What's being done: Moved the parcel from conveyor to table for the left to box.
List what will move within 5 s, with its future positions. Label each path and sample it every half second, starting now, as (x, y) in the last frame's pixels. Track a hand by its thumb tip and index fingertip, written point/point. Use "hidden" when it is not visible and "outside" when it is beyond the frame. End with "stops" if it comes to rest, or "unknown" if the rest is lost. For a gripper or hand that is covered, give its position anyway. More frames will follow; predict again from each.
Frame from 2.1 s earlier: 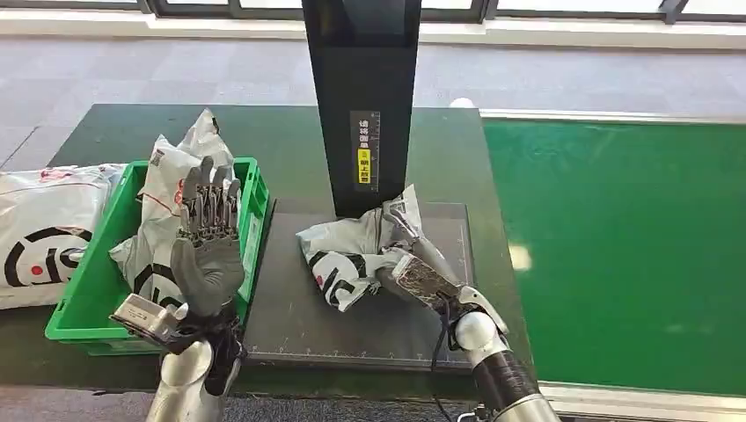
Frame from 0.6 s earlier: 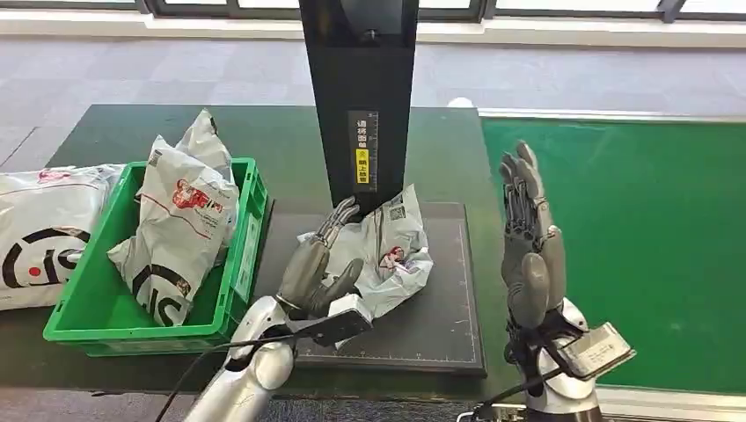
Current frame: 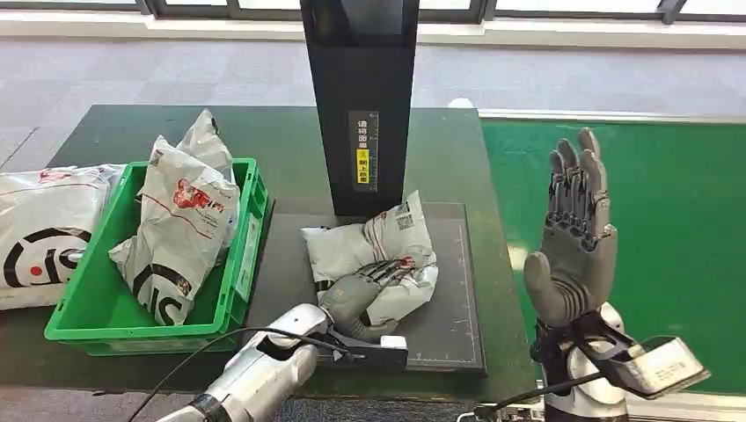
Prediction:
crumpled white plastic parcel: (374, 263) (377, 263) (378, 263) (378, 263) (374, 262) (339, 234) (203, 196) (68, 159) (110, 160) (152, 161) (194, 162)
left robot hand: (394, 323)/(411, 267) (392, 320)/(415, 269) (392, 319)/(416, 269) (393, 319)/(416, 269) (386, 311)/(398, 281) (349, 285)/(346, 254) (219, 227)/(189, 216) (89, 170)/(33, 178) (134, 186)/(89, 179) (179, 202)/(145, 179) (224, 218)/(200, 180)
right robot hand: (534, 258)/(589, 154) (524, 245)/(598, 156) (523, 242)/(601, 156) (525, 243)/(603, 157) (529, 250)/(611, 164) (538, 257)/(626, 173) (542, 255)/(634, 171) stops

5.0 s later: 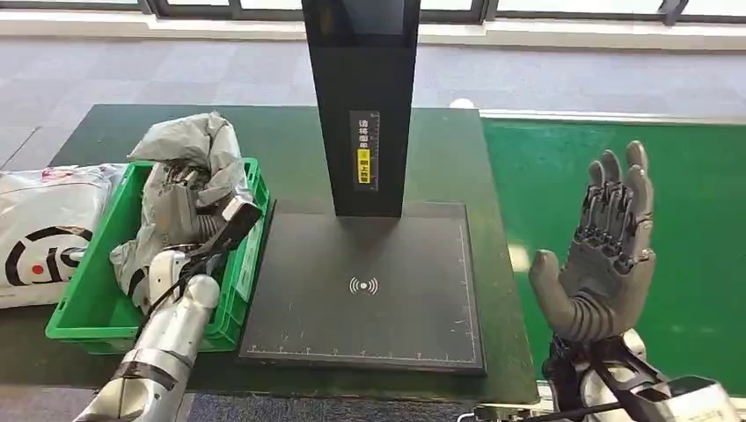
crumpled white plastic parcel: (194, 162) (201, 196) (200, 211) (196, 222) stops
left robot hand: (224, 218)/(200, 180) (189, 201)/(150, 164) (131, 223)/(86, 176) (66, 254)/(19, 195) (101, 240)/(103, 167) (126, 234)/(150, 159) (145, 232)/(164, 156) (153, 229)/(166, 174) (182, 224)/(172, 210) (173, 233)/(183, 191) (121, 232)/(125, 138)
right robot hand: (543, 254)/(638, 169) (541, 252)/(636, 168) (544, 251)/(639, 168) (548, 251)/(643, 169) (563, 258)/(658, 174) (598, 272)/(666, 177) (616, 280)/(648, 181) (597, 276)/(560, 221) (585, 271)/(543, 264) (582, 272)/(535, 231) (592, 273)/(615, 177)

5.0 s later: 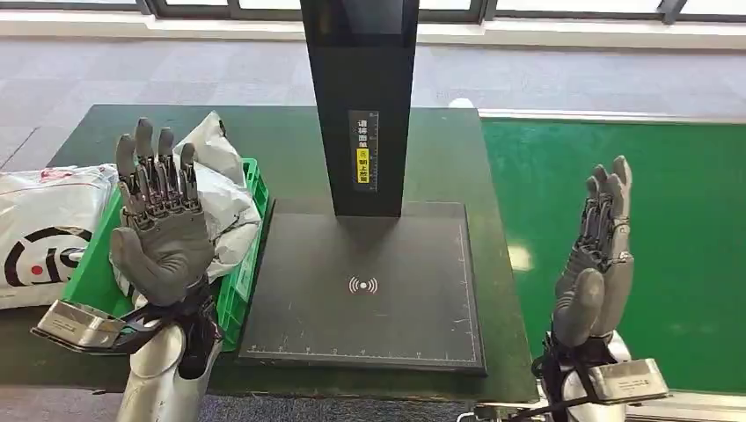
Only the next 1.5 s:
left robot hand: (121, 232)/(125, 138) (119, 231)/(129, 138) (153, 222)/(134, 133) (174, 217)/(138, 131)
right robot hand: (592, 273)/(615, 177) (593, 277)/(619, 182) (569, 275)/(609, 183) (554, 274)/(603, 183)

